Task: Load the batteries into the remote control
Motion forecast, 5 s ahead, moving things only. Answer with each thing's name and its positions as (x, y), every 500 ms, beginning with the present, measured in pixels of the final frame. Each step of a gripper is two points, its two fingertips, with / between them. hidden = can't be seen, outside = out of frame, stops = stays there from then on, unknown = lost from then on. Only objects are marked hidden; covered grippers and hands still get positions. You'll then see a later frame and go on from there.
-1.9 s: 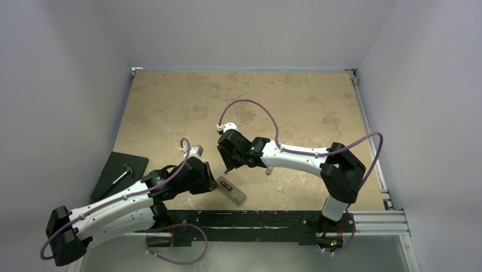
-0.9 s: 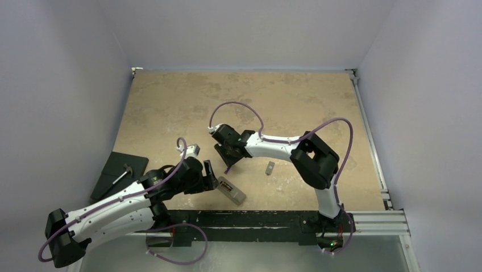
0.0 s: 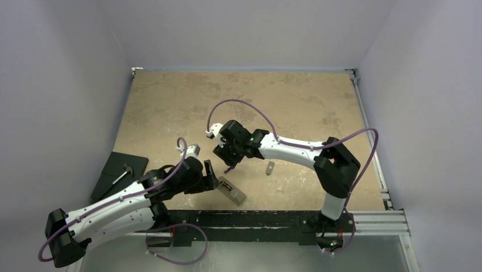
small purple battery: (228, 169) hidden hidden hidden hidden hidden hidden (236, 190) stops
robot's left gripper: (202, 186)/(218, 183) (203, 184)/(220, 182) (203, 184)/(220, 182) (203, 184)/(220, 182) (204, 184)/(221, 181) (205, 182)/(222, 180) (209, 176)/(223, 174) (217, 181)/(228, 180) (220, 185)/(230, 185) (223, 194)/(233, 193) (212, 189)/(223, 188)
robot's right gripper: (227, 163)/(233, 154) (229, 172)/(233, 159) (229, 175)/(232, 163) (229, 174)/(231, 169) (231, 173)/(231, 173) (240, 174)/(240, 174) (240, 181)/(240, 181) (242, 192)/(242, 192) (244, 195)/(244, 195) stops

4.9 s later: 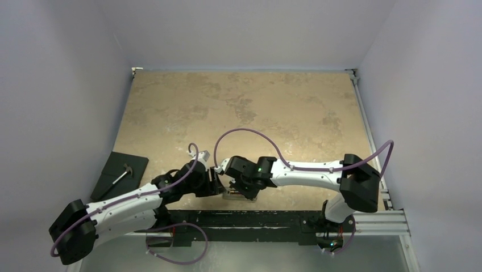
robot's left gripper: (214, 191)/(225, 189) (202, 187)/(212, 184) (198, 186)/(208, 183) (197, 186)/(208, 182) (197, 186)/(208, 182) (198, 186)/(209, 182) (201, 185)/(212, 182) (210, 188)/(222, 185) (217, 189)/(228, 187) (219, 191)/(229, 189) (221, 190)/(228, 189)
robot's right gripper: (248, 195)/(248, 195) (244, 193)/(244, 193) (246, 195)/(246, 195) (244, 196)/(244, 195) (244, 196)/(244, 194) (242, 196)/(244, 190) (238, 197)/(242, 187) (242, 194)/(249, 187) (241, 192)/(246, 189) stops

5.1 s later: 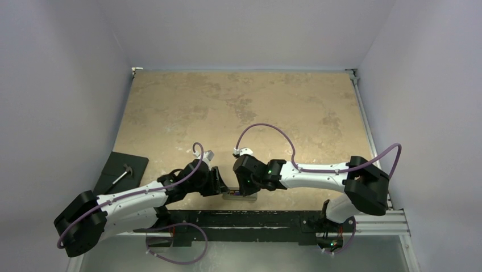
robot's left gripper: (221, 190)/(228, 189) (222, 190)/(229, 189) (223, 191)/(228, 190) (223, 191)/(229, 190) (223, 191)/(229, 190) (220, 190)/(229, 189) (226, 181)/(236, 180) (229, 183)/(239, 183) (227, 186)/(237, 186) (224, 189)/(233, 189) (221, 190)/(230, 189)
robot's right gripper: (241, 192)/(244, 190) (240, 193)/(242, 192) (238, 194)/(239, 193) (238, 194)/(238, 193) (237, 191)/(241, 189) (239, 186)/(245, 183) (252, 195)/(252, 195) (253, 202)/(253, 202) (248, 197)/(248, 197) (246, 187)/(246, 187) (239, 182)/(239, 182)

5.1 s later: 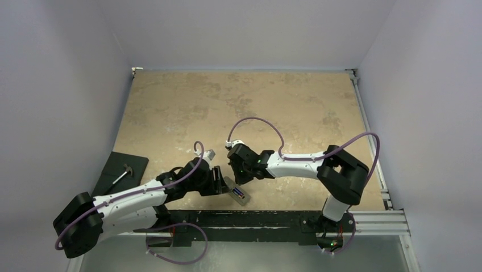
robot's left gripper: (220, 191)/(229, 190) (218, 190)/(228, 189) (219, 188)/(229, 188) (219, 188)/(229, 188) (219, 188)/(229, 188) (220, 188)/(230, 188) (220, 188)/(230, 188) (220, 188)/(230, 188) (220, 187)/(230, 187) (223, 179)/(233, 180) (227, 165)/(240, 171)
robot's right gripper: (237, 181)/(237, 181) (240, 171)/(243, 169) (251, 165)/(263, 161) (261, 167)/(273, 168) (266, 170)/(274, 173) (267, 173)/(274, 175) (267, 171)/(273, 173) (268, 171)/(270, 171) (269, 170)/(271, 170) (259, 165)/(261, 165) (250, 168)/(251, 167)

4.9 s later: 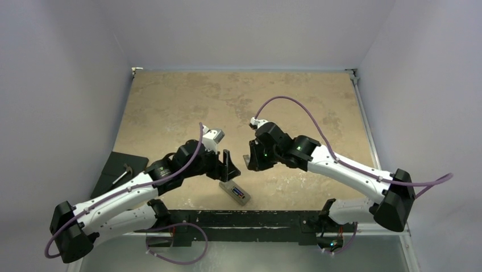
grey battery cover: (247, 161) (244, 176) (241, 190) (239, 197) (238, 192) (238, 192) (238, 191) (240, 188) (241, 183) (239, 175) (239, 172)
robot's left gripper: (227, 167)/(239, 172) (231, 158)/(242, 170) (234, 167)/(236, 186) (238, 180)/(235, 196) (236, 185)/(233, 198) (235, 190)/(234, 193) (235, 190)/(235, 191) (237, 190)/(237, 192) (240, 182)/(241, 183) (238, 172)/(238, 173) (239, 173)/(240, 173)
robot's right gripper: (250, 166)/(252, 166) (248, 178)/(250, 177) (245, 192)/(245, 191) (244, 195)/(244, 194) (243, 192)/(242, 191) (243, 191)/(242, 190) (241, 189)/(240, 186) (247, 181)/(248, 173) (250, 180)/(253, 171) (242, 186)/(245, 172) (243, 182)/(245, 166)

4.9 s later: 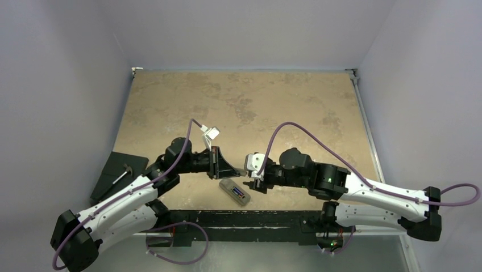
robot's left gripper: (239, 173)/(239, 173) (240, 173)/(240, 173) (240, 173)/(240, 173) (240, 173)/(241, 173) (240, 173)/(241, 173) (232, 167)/(237, 168) (218, 158)/(226, 159) (206, 153)/(216, 154) (196, 149)/(208, 150) (185, 144)/(198, 145) (181, 143)/(195, 144)
robot's right gripper: (243, 182)/(245, 166) (244, 181)/(246, 165) (243, 181)/(244, 168) (244, 177)/(245, 169) (245, 176)/(246, 169) (244, 177)/(246, 170) (244, 183)/(247, 177) (248, 195)/(251, 190) (242, 199)/(245, 194) (240, 197)/(243, 192) (239, 195)/(242, 190)

